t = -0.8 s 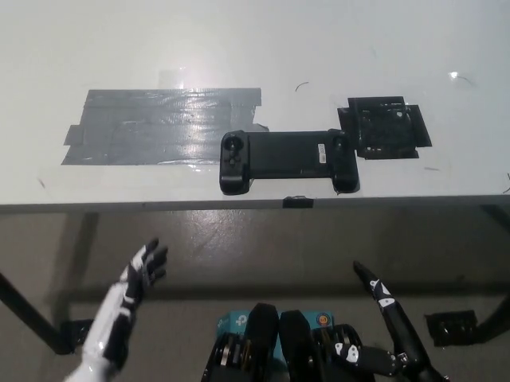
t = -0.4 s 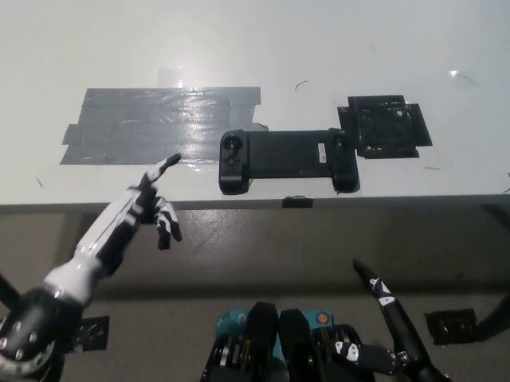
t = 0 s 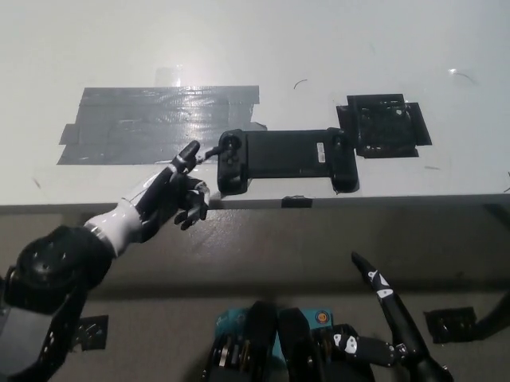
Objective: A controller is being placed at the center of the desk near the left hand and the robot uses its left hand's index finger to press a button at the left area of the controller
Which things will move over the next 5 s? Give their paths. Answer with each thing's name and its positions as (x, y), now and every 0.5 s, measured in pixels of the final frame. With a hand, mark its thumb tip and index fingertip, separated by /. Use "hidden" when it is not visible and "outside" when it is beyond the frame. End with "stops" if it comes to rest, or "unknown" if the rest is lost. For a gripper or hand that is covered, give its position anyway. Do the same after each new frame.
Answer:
left hand: (196, 143)/(229, 146) (216, 153)/(240, 177) (216, 136)/(241, 162) (222, 136)/(238, 163) (216, 138)/(230, 162) (217, 135)/(229, 160) (219, 131)/(228, 155) (221, 127)/(228, 150) (223, 127)/(228, 150) (223, 130)/(230, 153) (226, 133)/(234, 154)
right hand: (324, 338)/(354, 255) (325, 338)/(354, 254) (325, 337)/(353, 253) (324, 337)/(352, 251) (324, 336)/(351, 251) (324, 334)/(351, 250) (324, 331)/(351, 248) (323, 328)/(351, 246) (323, 326)/(351, 244) (322, 324)/(351, 241) (321, 322)/(350, 239)

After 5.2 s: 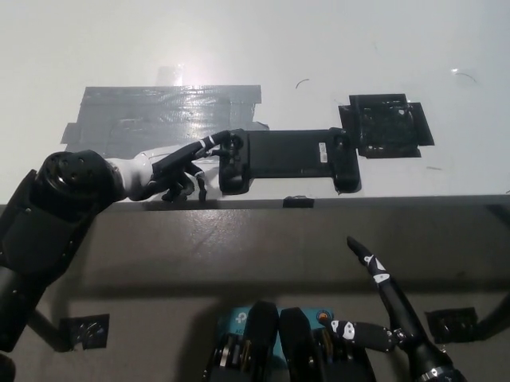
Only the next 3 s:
left hand: (228, 134)/(235, 154) (241, 142)/(236, 155) (241, 144)/(236, 156) (238, 143)/(234, 155) (222, 95)/(247, 111) (166, 219)/(217, 206) (168, 310)/(206, 302)
right hand: (320, 321)/(349, 239) (320, 317)/(347, 234) (319, 314)/(346, 231) (318, 314)/(346, 231) (317, 316)/(346, 235) (321, 338)/(346, 255) (326, 371)/(351, 290)

